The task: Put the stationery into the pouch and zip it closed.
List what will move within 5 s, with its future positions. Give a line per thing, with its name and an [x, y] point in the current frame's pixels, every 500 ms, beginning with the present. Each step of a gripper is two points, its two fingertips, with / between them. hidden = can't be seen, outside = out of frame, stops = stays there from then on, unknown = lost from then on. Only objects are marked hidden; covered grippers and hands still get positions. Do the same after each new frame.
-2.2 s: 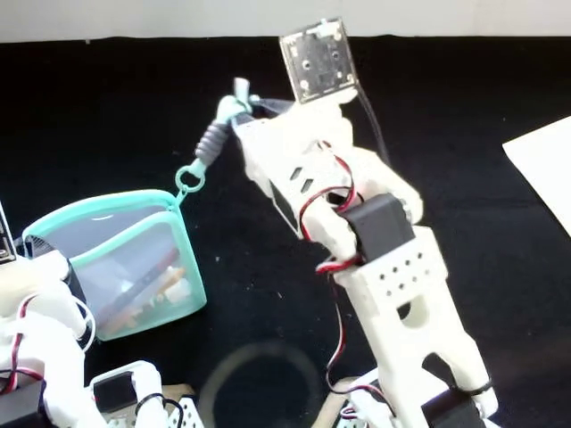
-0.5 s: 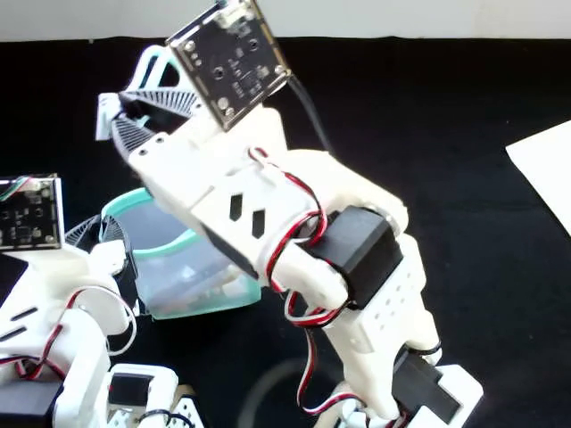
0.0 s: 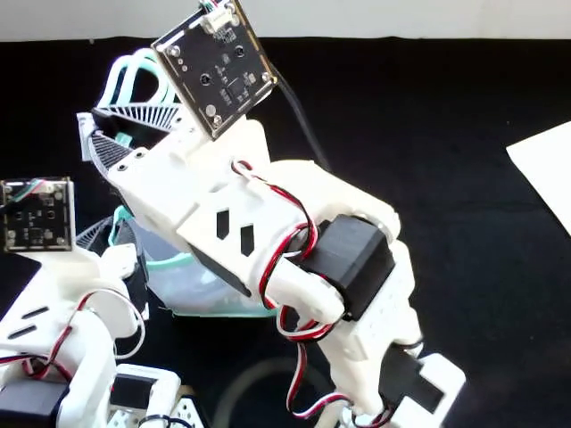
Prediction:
translucent pouch with mint trim: [193, 254] [205, 243] [199, 232] [195, 232] [194, 228] [194, 223] [214, 202] [222, 240] [226, 255] stops
left gripper: [111, 217]/[123, 219] [127, 230]/[156, 230] [111, 239]/[137, 238] [112, 247]/[123, 249] [170, 290]/[191, 295] [186, 284]/[211, 291] [143, 243]/[174, 250] [143, 237]/[173, 243] stops
right gripper: [89, 134]/[95, 109] [164, 82]/[174, 61] [194, 60]/[206, 41] [192, 55]/[203, 38] [190, 54]/[202, 37] [187, 56]/[199, 41] [203, 53]/[215, 37] [196, 75]/[205, 65] [200, 111]/[209, 106] [201, 127]/[211, 116] [171, 148]/[196, 134]

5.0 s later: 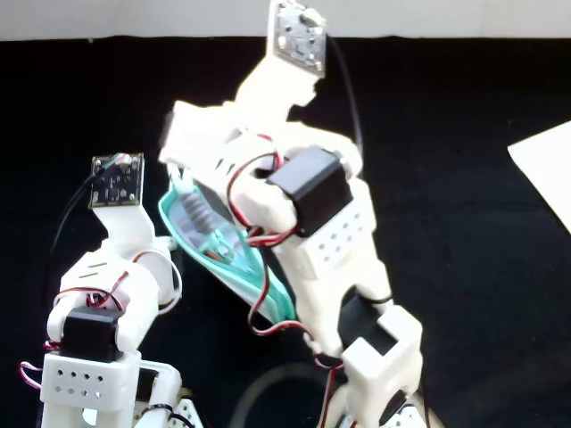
translucent pouch with mint trim: [226, 255] [226, 255] [226, 255] [226, 255] [229, 253] [243, 246] [257, 238] [261, 235] [261, 234] [256, 238] [233, 247]
left gripper: [145, 238]/[174, 244] [145, 238]/[174, 244] [145, 238]/[174, 244] [145, 238]/[174, 244] [145, 239]/[175, 246] [149, 246]/[178, 252] [152, 252]/[182, 259] [167, 245]/[196, 252] [191, 227]/[215, 233] [212, 204]/[224, 207] [198, 199]/[211, 202]
right gripper: [171, 148]/[196, 134] [176, 166]/[202, 152] [189, 166]/[204, 157] [180, 168]/[197, 158] [184, 164]/[195, 155] [203, 125]/[214, 112] [222, 87]/[232, 69] [220, 74]/[231, 54] [207, 79]/[218, 59] [186, 94]/[195, 72] [158, 109]/[165, 85]

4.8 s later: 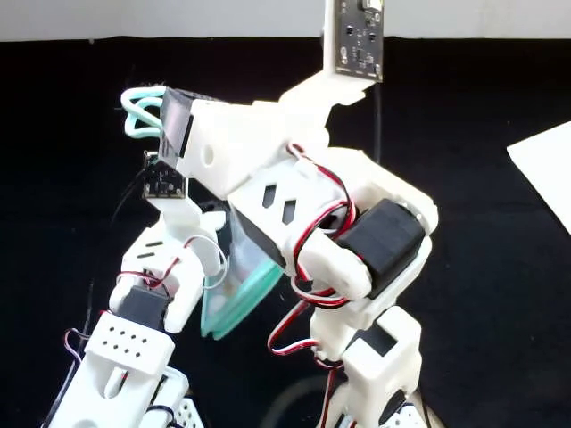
translucent pouch with mint trim: [240, 246] [222, 249] [217, 250] [215, 250] [212, 250] [212, 250] [212, 250] [207, 250] [197, 252] [186, 255] [175, 262]
left gripper: [214, 201]/[227, 203] [174, 198]/[188, 199] [162, 214]/[190, 215] [157, 236]/[203, 236] [153, 258]/[216, 258] [170, 265]/[232, 267] [182, 267]/[246, 267] [179, 261]/[244, 257] [169, 257]/[233, 252] [158, 257]/[205, 255] [151, 266]/[173, 266]
right gripper: [161, 112]/[167, 88] [155, 103]/[162, 80] [154, 102]/[161, 78] [154, 102]/[161, 78] [153, 102]/[161, 78] [153, 102]/[160, 78] [153, 102]/[160, 78] [153, 102]/[160, 79] [152, 102]/[159, 80] [165, 102]/[170, 82] [216, 91]/[223, 61]

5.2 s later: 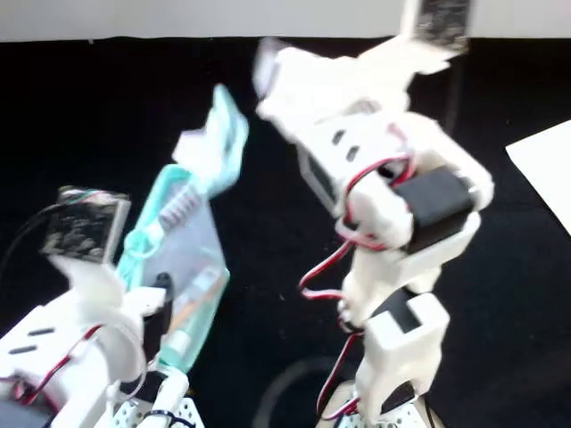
translucent pouch with mint trim: [170, 267] [161, 266] [162, 267] [169, 268] [164, 266] [158, 265] [175, 266] [184, 266] stops
left gripper: [150, 273]/[166, 275] [139, 277]/[155, 280] [142, 276]/[158, 279] [151, 277]/[167, 280] [148, 273]/[164, 276] [144, 270]/[160, 272] [165, 269]/[181, 271] [178, 270]/[194, 273] stops
right gripper: [254, 80]/[266, 40] [296, 84]/[309, 55] [314, 111]/[337, 94] [280, 231]/[313, 208] [241, 282]/[276, 258] [208, 297]/[238, 272] [206, 294]/[236, 268] [205, 293]/[233, 267] [201, 286]/[224, 262] [205, 277]/[219, 259] [228, 223]/[236, 208]

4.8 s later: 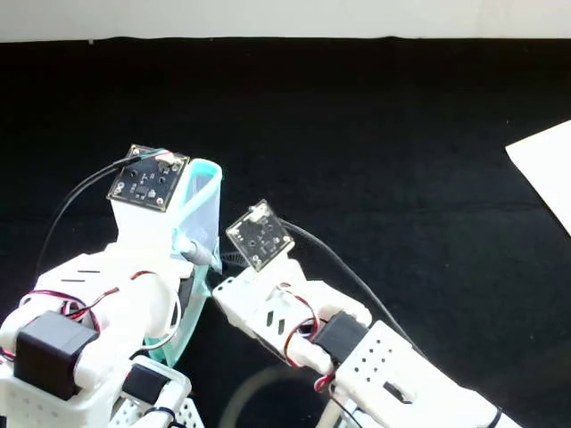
translucent pouch with mint trim: [181, 263] [182, 263] [197, 273] [200, 278] [192, 277] [201, 278] [214, 279] [218, 271] [216, 258] [214, 245] [227, 283]
left gripper: [177, 267]/[193, 269] [182, 267]/[198, 272] [185, 265]/[201, 274] [182, 265]/[199, 277] [177, 266]/[195, 283] [180, 267]/[198, 284] [187, 268]/[203, 283] [201, 250]/[216, 267] [215, 222]/[233, 239] [230, 193]/[250, 211] [226, 232]/[239, 244]
right gripper: [210, 269]/[217, 258] [256, 153]/[266, 135] [285, 151]/[294, 132] [320, 156]/[328, 139] [355, 169]/[364, 154] [399, 170]/[411, 156] [423, 173]/[436, 160] [398, 190]/[411, 178] [355, 215]/[367, 202] [311, 239]/[324, 226] [298, 232]/[311, 219]

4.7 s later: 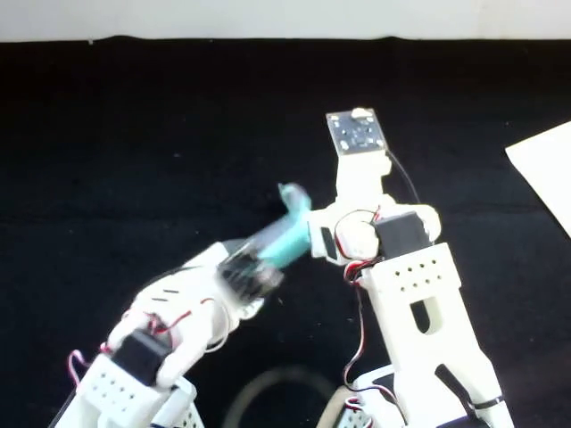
translucent pouch with mint trim: [227, 276] [227, 288] [227, 294] [227, 298] [225, 301] stops
left gripper: [260, 237]/[273, 252] [203, 228]/[216, 238] [144, 213]/[160, 218] [105, 251]/[121, 250] [115, 284]/[130, 286] [106, 295]/[121, 294] [119, 298]/[132, 296] [126, 301]/[138, 300] stops
right gripper: [311, 239]/[324, 226] [289, 227]/[302, 214] [311, 231]/[326, 217] [330, 261]/[348, 249] [338, 289]/[354, 279] [340, 284]/[355, 275] [339, 274]/[351, 266] [340, 299]/[354, 291] [340, 302]/[354, 296] stops

